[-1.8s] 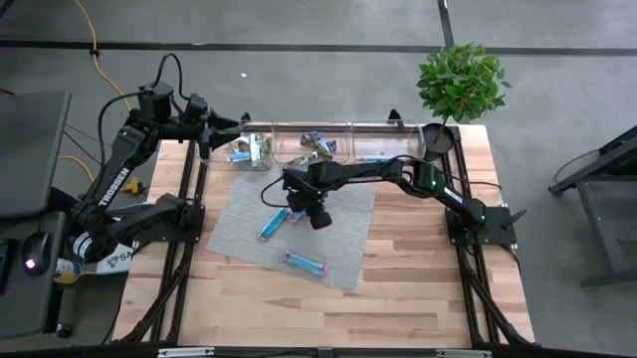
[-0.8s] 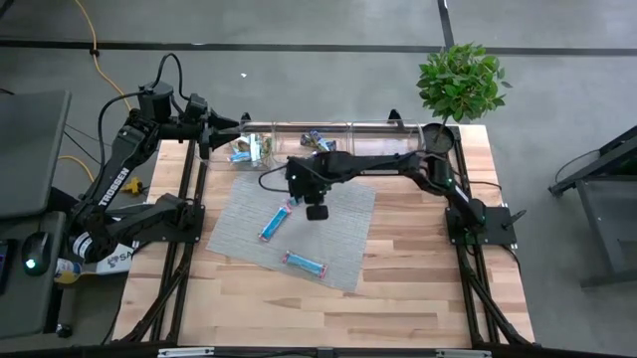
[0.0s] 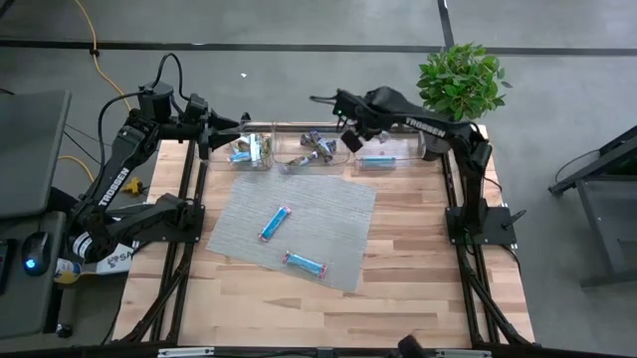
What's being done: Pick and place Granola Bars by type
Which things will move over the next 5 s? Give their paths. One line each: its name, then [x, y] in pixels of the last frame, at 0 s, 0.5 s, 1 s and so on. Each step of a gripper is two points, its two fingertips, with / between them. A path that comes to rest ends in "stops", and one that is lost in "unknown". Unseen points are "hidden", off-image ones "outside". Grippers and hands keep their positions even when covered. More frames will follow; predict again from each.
blue granola bar: [371, 136] [375, 145] [375, 149] stops
robot's right gripper: [368, 131]/[371, 128] [374, 132]/[378, 129] [379, 158]/[382, 155] [365, 153]/[372, 145] [308, 177]/[307, 165] [292, 204]/[293, 192] [300, 241]/[304, 230] [301, 262]/[306, 252] [301, 266]/[306, 254] stops

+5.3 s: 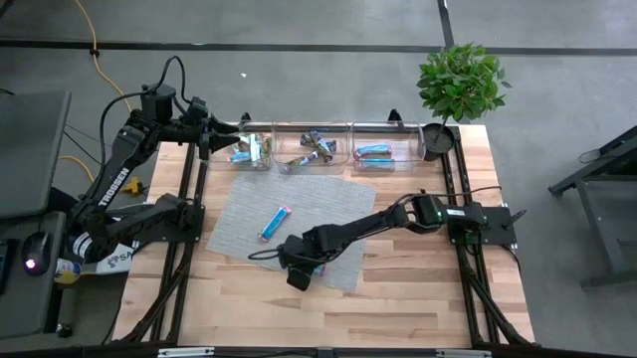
blue granola bar: [305, 264] [303, 261] [329, 202] [362, 157] [383, 147] [381, 154] [381, 155] hidden hidden [381, 155] [381, 155]
robot's left gripper: [238, 130]/[240, 139] [238, 130]/[240, 139] [237, 134]/[239, 142] [237, 135]/[239, 142] [237, 134]/[239, 142] [237, 134]/[239, 142] [237, 133]/[239, 142] [231, 147]/[236, 151] [230, 178]/[236, 183] [254, 194]/[260, 202] [254, 209]/[264, 217]
robot's right gripper: [302, 265]/[305, 260] [301, 262]/[302, 260] [310, 211]/[312, 210] [365, 144]/[367, 142] [391, 149]/[393, 148] [385, 151]/[390, 146] [354, 153]/[360, 144] [313, 172]/[320, 163] [367, 186]/[376, 177] [372, 205]/[380, 198] [369, 201]/[376, 195]

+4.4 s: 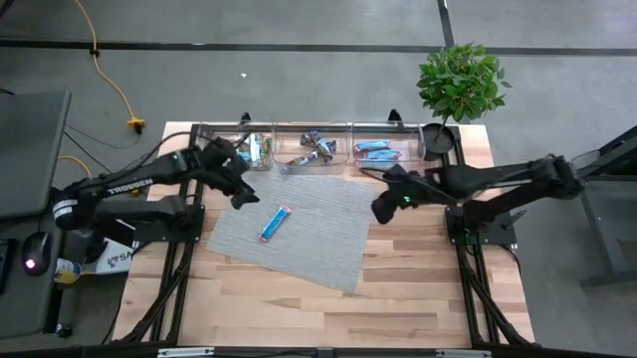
blue granola bar: [275, 224] [275, 224] [275, 224] [275, 224] [290, 213] [306, 202] [324, 186] [349, 152] [364, 133] [368, 132] [369, 136]
robot's left gripper: [253, 193]/[258, 200] [255, 206]/[264, 214] [267, 210]/[276, 220] [270, 215]/[279, 225] [271, 219]/[278, 228] [277, 228]/[278, 230] [326, 180]/[327, 182] [347, 134]/[347, 136] [371, 132]/[371, 134] [368, 138]/[369, 140] [374, 132]/[374, 138]

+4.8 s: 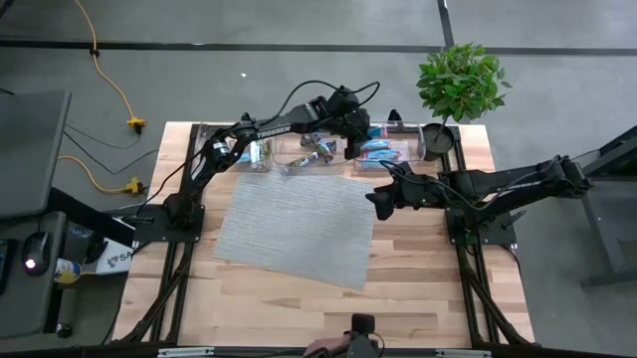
blue granola bar: [368, 134] [371, 138] [374, 142] stops
robot's left gripper: [371, 137]/[371, 139] [376, 134]/[377, 146] [349, 117]/[349, 127] [301, 133]/[300, 141] [265, 167]/[265, 170] [263, 189]/[263, 190] [264, 190]/[264, 191] [262, 182]/[262, 183] [263, 190]/[263, 190] [262, 206]/[262, 206] [260, 208]/[260, 208]
robot's right gripper: [365, 196]/[373, 191] [365, 197]/[372, 191] [365, 199]/[372, 193] [366, 202]/[373, 195] [369, 199]/[375, 191] [387, 190]/[391, 182] [403, 184]/[403, 181] [418, 179]/[418, 179] [402, 199]/[402, 199] [399, 210]/[399, 210] [397, 211]/[397, 211]

